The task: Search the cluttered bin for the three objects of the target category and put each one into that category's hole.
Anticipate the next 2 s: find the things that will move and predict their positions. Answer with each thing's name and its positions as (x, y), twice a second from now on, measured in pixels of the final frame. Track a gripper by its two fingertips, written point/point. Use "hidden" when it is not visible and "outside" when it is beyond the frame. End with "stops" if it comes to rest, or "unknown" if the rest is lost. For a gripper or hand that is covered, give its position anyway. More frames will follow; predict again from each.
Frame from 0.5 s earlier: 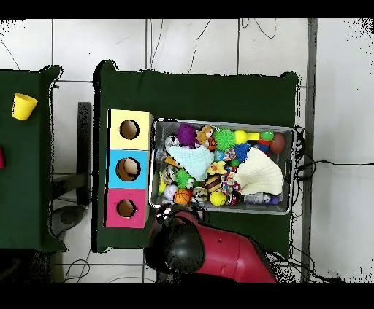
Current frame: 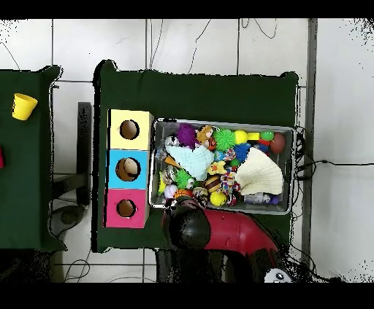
gripper: (180, 200)/(193, 199) (173, 188)/(185, 187) (163, 176)/(175, 174) (158, 166)/(170, 163) (166, 162)/(177, 159)

